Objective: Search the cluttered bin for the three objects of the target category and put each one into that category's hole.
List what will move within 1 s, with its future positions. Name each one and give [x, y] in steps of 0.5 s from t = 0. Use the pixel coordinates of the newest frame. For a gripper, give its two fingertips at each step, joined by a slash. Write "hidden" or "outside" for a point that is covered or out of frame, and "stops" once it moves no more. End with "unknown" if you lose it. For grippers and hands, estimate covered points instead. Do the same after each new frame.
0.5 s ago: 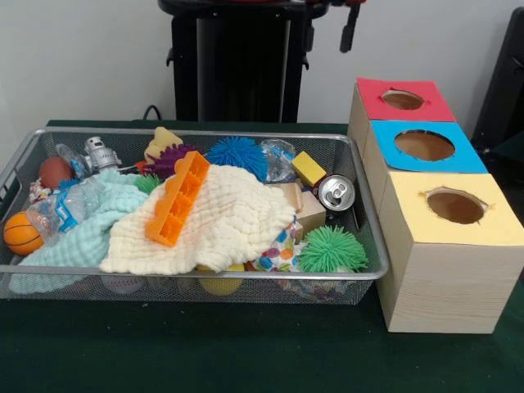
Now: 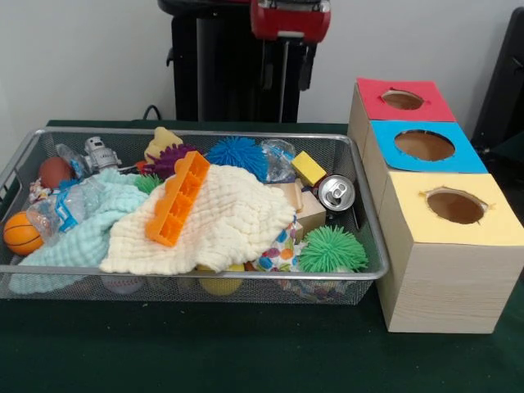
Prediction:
gripper: [290, 92]/[263, 91] [275, 132]/[250, 132] [287, 164]/[264, 166]

